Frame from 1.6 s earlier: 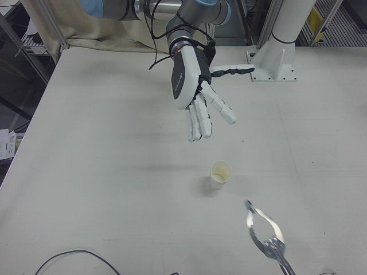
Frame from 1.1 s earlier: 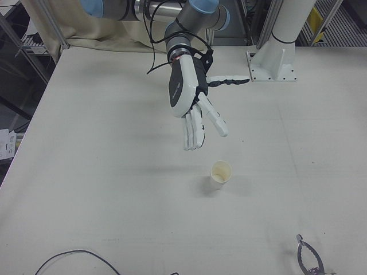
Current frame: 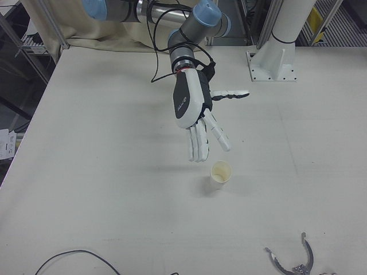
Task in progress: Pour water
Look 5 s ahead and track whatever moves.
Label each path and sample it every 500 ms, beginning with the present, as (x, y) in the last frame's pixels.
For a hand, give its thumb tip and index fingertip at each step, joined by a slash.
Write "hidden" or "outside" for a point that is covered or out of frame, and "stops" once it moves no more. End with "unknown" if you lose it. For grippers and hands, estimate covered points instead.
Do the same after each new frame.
left robot hand: (248, 93)/(228, 150) (249, 94)/(230, 150) (250, 94)/(231, 150) (251, 94)/(233, 150) (251, 94)/(233, 150) (251, 93)/(234, 150) (251, 94)/(234, 150) (250, 95)/(233, 151) (250, 96)/(232, 152) (250, 96)/(232, 152) (248, 101)/(229, 156)

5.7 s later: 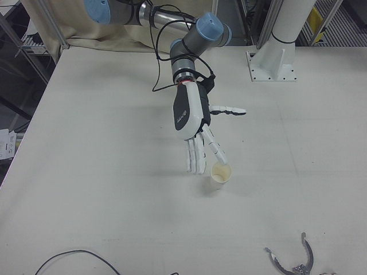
left robot hand: (245, 112)/(225, 163) (248, 130)/(228, 183) (246, 141)/(226, 195) (238, 144)/(218, 195) (230, 147)/(210, 196) (225, 150)/(204, 196) (222, 152)/(201, 195) (224, 155)/(205, 195) (230, 157)/(213, 195) (236, 159)/(222, 195) (241, 160)/(229, 189)

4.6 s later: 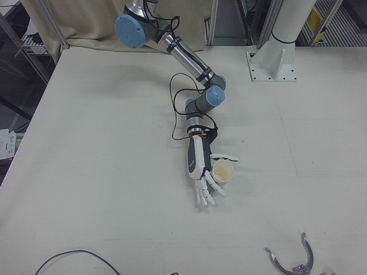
white paper cup: (222, 174) (227, 171) (232, 168) (235, 166) (249, 150) (281, 111) (299, 95) (306, 98) (309, 102) (257, 115) (235, 129)
white mug with brown interior: hidden hidden hidden hidden (355, 147) (328, 139) (317, 135) (318, 135) (318, 135) hidden hidden
left robot hand: (237, 160)/(224, 195) (242, 160)/(231, 186) (247, 159)/(236, 179) (249, 155)/(239, 180) (264, 141)/(260, 163) (300, 108)/(310, 115) (319, 96)/(336, 97) (325, 100)/(342, 102) (327, 104)/(343, 109) (266, 107)/(263, 134) (242, 118)/(235, 150)
right robot hand: outside outside outside outside (349, 136)/(350, 156) (321, 126)/(318, 146) (309, 122)/(305, 141) (310, 122)/(305, 141) (310, 122)/(306, 140) outside outside

